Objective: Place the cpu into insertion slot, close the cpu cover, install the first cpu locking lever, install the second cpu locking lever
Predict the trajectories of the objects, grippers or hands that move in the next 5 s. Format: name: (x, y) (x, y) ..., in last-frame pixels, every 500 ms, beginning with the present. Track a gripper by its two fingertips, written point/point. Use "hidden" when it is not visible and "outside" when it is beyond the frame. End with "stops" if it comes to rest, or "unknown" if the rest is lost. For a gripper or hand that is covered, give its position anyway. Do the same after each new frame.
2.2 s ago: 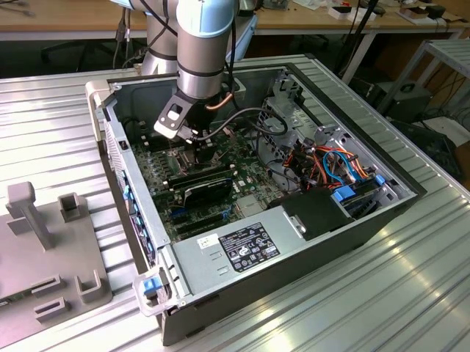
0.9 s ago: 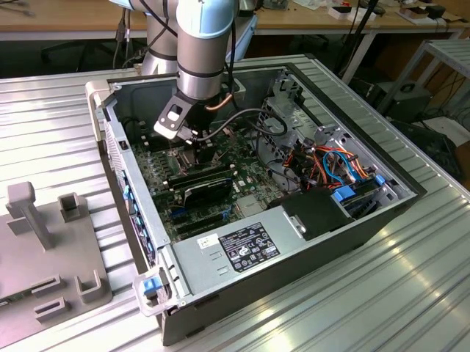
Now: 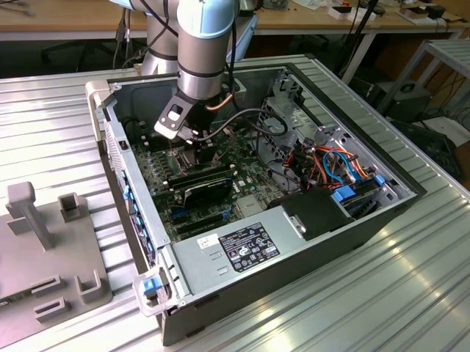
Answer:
gripper: (199, 165)/(190, 148) (199, 164)/(191, 150) (199, 164)/(191, 150) (199, 165)/(190, 148) (200, 164)/(190, 147) (200, 162)/(190, 145) (200, 160)/(190, 143) (200, 156)/(191, 139) (195, 147)/(195, 147) stops

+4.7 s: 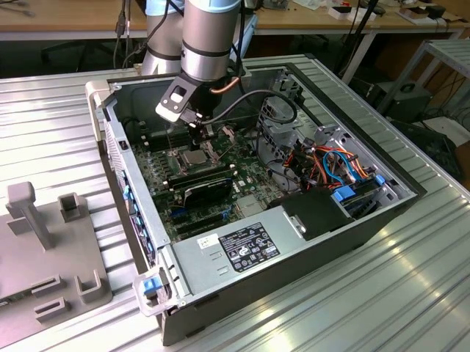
gripper: (195, 147)/(195, 147) (195, 147)/(195, 147) (195, 147)/(195, 147) (195, 146)/(195, 146) (196, 143)/(195, 143) (196, 142)/(196, 142) (197, 142)/(197, 142) (199, 142)/(199, 141) (200, 139)/(200, 139) (203, 138)/(203, 137) (211, 136)/(211, 136)

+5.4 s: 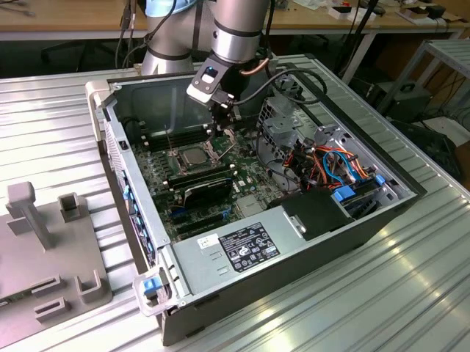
gripper: (219, 134)/(219, 134) (221, 132)/(221, 132) (224, 130)/(223, 130) (231, 129)/(231, 129) (238, 127)/(238, 127) (240, 128)/(239, 127) (239, 131)/(239, 131) (235, 134)/(235, 134) (232, 135)/(232, 134) stops

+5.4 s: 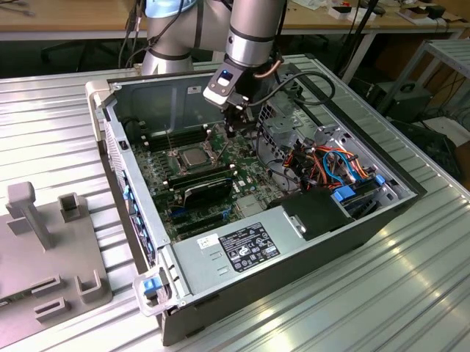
metal CPU socket cover: (217, 141) (215, 140) (214, 140) (214, 140) (212, 139) (207, 143) (195, 155) stops
gripper: (229, 135)/(229, 135) (227, 136)/(226, 136) (225, 137)/(224, 136) (224, 137)/(224, 137) (222, 138)/(222, 138) (219, 139)/(219, 138) (216, 140)/(216, 139) (215, 140)/(215, 140) (213, 140)/(213, 140) (211, 141)/(211, 141) (208, 142)/(207, 141)

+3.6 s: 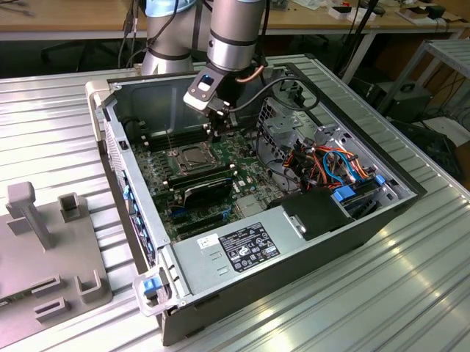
gripper: (215, 140)/(215, 140) (213, 140)/(213, 140) (210, 141)/(210, 141) (207, 142)/(207, 142) (204, 143)/(204, 143) (201, 144)/(200, 144) stops

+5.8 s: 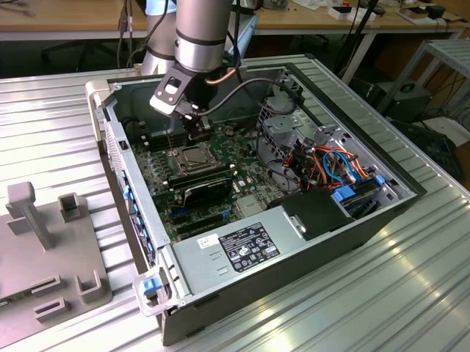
gripper: (191, 143)/(191, 143) (185, 145)/(185, 144) (183, 145)/(183, 145) (183, 145)/(183, 145) (183, 143)/(183, 143) (178, 144)/(178, 144) stops

